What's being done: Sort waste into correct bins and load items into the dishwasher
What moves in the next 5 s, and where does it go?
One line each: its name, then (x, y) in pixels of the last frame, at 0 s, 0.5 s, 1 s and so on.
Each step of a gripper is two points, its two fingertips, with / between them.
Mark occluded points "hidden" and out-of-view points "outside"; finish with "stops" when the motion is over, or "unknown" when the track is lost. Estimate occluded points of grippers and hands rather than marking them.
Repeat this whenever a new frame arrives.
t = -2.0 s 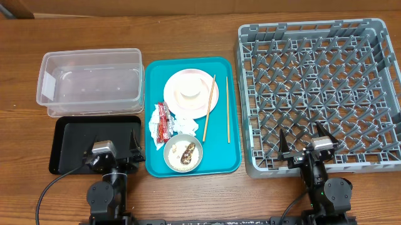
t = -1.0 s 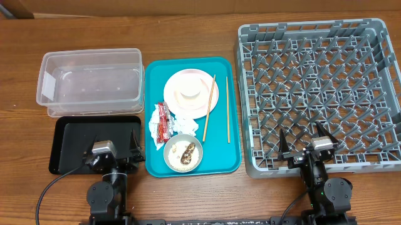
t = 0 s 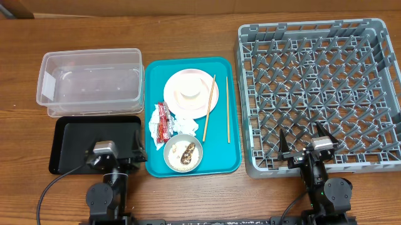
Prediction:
red foil wrapper: (164, 122) (164, 122) (164, 122) (164, 122) (164, 122) (164, 123) (164, 124) (154, 123) (136, 122) (99, 133) (93, 169)
robot's left gripper: (101, 134)/(133, 130) (122, 135)/(154, 144) (124, 125)/(155, 124) (146, 129)/(157, 127) (151, 126)/(163, 125) (154, 126)/(168, 124) (159, 130)/(169, 129) (163, 128)/(163, 128) (154, 118)/(154, 118) (92, 128)/(92, 128) (81, 167)/(87, 148)

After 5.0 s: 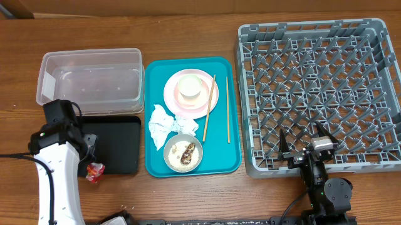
red foil wrapper: (93, 169) (92, 153) (92, 153) (92, 153) (92, 153) (92, 153) (92, 153) (93, 153) (93, 147) (92, 140) (87, 98)
robot's left gripper: (81, 167)/(87, 148) (89, 140)/(104, 121) (147, 117)/(160, 114) (156, 126)/(158, 126) (84, 159)/(98, 139) (81, 172)/(89, 148) (86, 166)/(91, 151) (90, 164)/(94, 153) (93, 158)/(93, 158) (83, 145)/(83, 145) (80, 99)/(80, 99)

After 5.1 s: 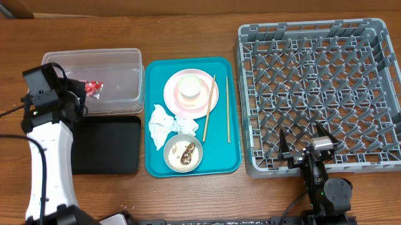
robot's left gripper: (78, 93)/(78, 93) (83, 82)/(83, 77) (91, 68)/(96, 53) (129, 109)/(145, 98) (154, 123)/(163, 121) (156, 124)/(165, 124) (157, 121)/(168, 121) (157, 120)/(171, 120) (158, 123)/(170, 123) (161, 122)/(171, 122) (167, 124)/(168, 124)

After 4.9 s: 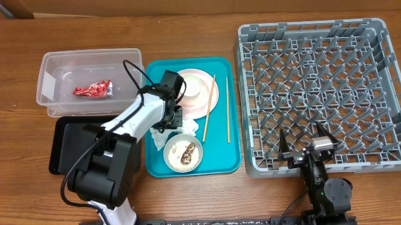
large crumpled white napkin: (162, 129) (159, 133) (168, 126) (173, 127) (175, 126) (175, 126) (177, 127) (178, 124) (151, 104) (115, 89) (103, 86)
small crumpled white napkin: (185, 126) (185, 126) (185, 126) (185, 126) (185, 126) (186, 126) (191, 127) (190, 126) (162, 102) (125, 84) (113, 80)
robot's left gripper: (162, 125)/(171, 124) (160, 125)/(160, 125) (169, 117)/(169, 117) (176, 116)/(177, 116) (175, 117)/(184, 117) (175, 120)/(187, 119) (181, 123)/(186, 122) (181, 127)/(181, 127) (154, 92)/(154, 92) (106, 79)/(106, 79) (99, 75)/(99, 75)

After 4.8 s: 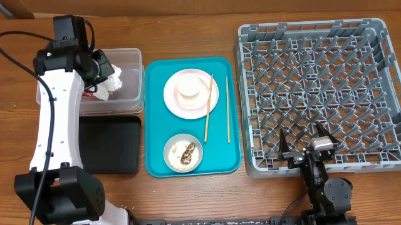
small crumpled white napkin: (112, 78) (114, 84) (120, 86) stops
grey bowl with rice and food scraps: (183, 153) (183, 153) (183, 153) (183, 153) (183, 153) (183, 153) (183, 153) (180, 151) (175, 148) (169, 144) (162, 141)
robot's left gripper: (99, 74)/(100, 74) (104, 79)/(104, 79) (104, 82)/(111, 78) (114, 86)/(116, 85) (183, 105)/(183, 105) (219, 151)/(219, 151) (206, 173)/(206, 173) (197, 166)/(198, 167) (191, 161)/(191, 161) (179, 152)/(179, 152) (176, 144)/(187, 146)

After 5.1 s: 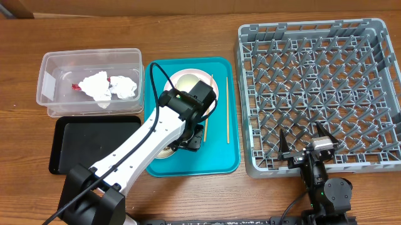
grey bowl with rice and food scraps: (161, 140) (161, 140) (161, 140) (161, 140) (161, 140) (161, 140) (160, 136) (158, 132) (139, 125) (117, 124) (104, 127)
robot's left gripper: (175, 144)/(189, 147) (180, 142)/(189, 144) (177, 142)/(185, 143) (176, 144)/(184, 144) (177, 144)/(183, 144) (177, 144)/(182, 144) (178, 146)/(178, 146) (178, 143)/(178, 143) (164, 127)/(164, 127) (125, 109)/(125, 109) (104, 115)/(104, 115)

